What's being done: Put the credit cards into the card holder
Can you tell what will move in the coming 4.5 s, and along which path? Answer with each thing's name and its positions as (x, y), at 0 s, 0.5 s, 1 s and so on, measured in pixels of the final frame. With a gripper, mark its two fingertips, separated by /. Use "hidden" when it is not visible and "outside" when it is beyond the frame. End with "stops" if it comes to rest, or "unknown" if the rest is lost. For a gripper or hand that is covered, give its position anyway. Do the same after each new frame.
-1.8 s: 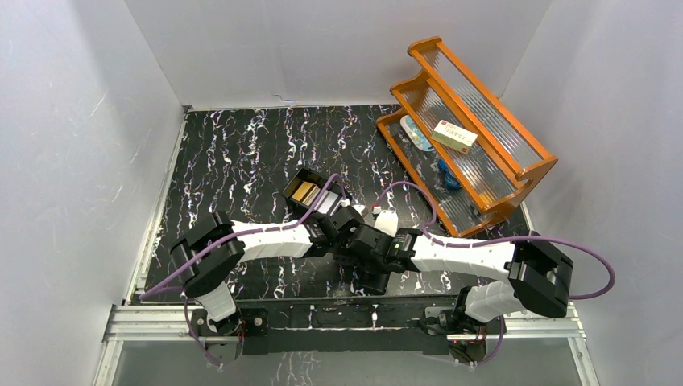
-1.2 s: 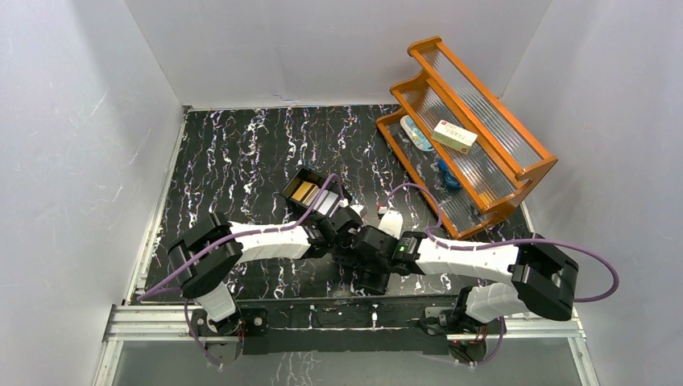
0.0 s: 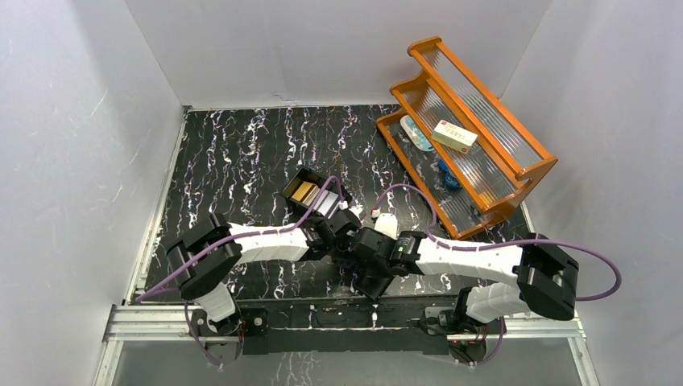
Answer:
robot's left gripper: (360, 266)/(365, 267) (360, 267)/(365, 267) (360, 267)/(365, 267) (360, 267)/(365, 268) (360, 267)/(364, 268) (356, 266)/(360, 266) (343, 257)/(349, 258) (314, 210)/(345, 215) (293, 203)/(324, 210) (285, 197)/(317, 205)
robot's right gripper: (373, 271)/(373, 271) (371, 272)/(372, 272) (371, 272)/(372, 272) (373, 273)/(373, 273) (374, 273)/(374, 273) (373, 275)/(373, 275) (366, 260)/(373, 260) (356, 236)/(388, 237) (380, 216)/(411, 220) (396, 208)/(425, 214)

